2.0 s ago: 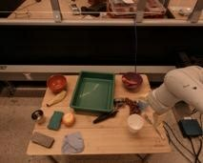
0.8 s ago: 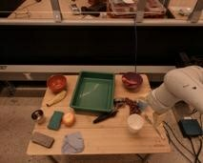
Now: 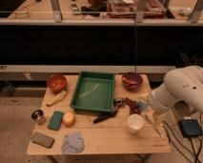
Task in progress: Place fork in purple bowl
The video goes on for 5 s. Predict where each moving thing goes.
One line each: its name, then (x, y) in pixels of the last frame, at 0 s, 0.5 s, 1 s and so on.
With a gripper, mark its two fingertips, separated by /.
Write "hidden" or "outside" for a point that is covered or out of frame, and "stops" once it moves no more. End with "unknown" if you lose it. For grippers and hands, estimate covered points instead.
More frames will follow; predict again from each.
robot's right gripper: (153, 123)/(136, 100) (153, 123)/(136, 100) (153, 122)/(136, 99) (166, 119)/(152, 93) (182, 122)/(171, 96) (182, 122)/(171, 96) (174, 132)/(164, 107) (163, 139)/(156, 116) (160, 140)/(153, 117) (158, 139)/(152, 117) (156, 135)/(152, 113)

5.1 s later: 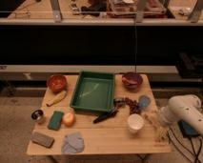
metal fork: (154, 126) (154, 126) (154, 126) (154, 127) (156, 126) (158, 123) (160, 119) (159, 102) (154, 84) (150, 66) (143, 75)
robot's right gripper: (156, 134)/(152, 113) (154, 133)/(151, 112) (154, 132)/(151, 115) (152, 126)/(151, 121) (152, 125)/(151, 123) (152, 125)/(152, 123) (158, 118)/(157, 116) (166, 103)/(165, 101) (166, 78)/(165, 76) (147, 65)/(147, 63) (138, 73)/(138, 71)

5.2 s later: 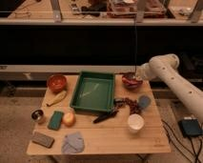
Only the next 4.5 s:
metal fork: (140, 78) (140, 80) (139, 86) (138, 85) (137, 85) (137, 83) (137, 82) (138, 84) stops
robot's right gripper: (136, 76)/(136, 75) (136, 78)/(136, 76) (135, 84)/(134, 82) (133, 86)/(133, 84) (131, 82)/(130, 80) (131, 80)/(131, 77) (134, 84)/(131, 70) (134, 86)/(131, 69) stops

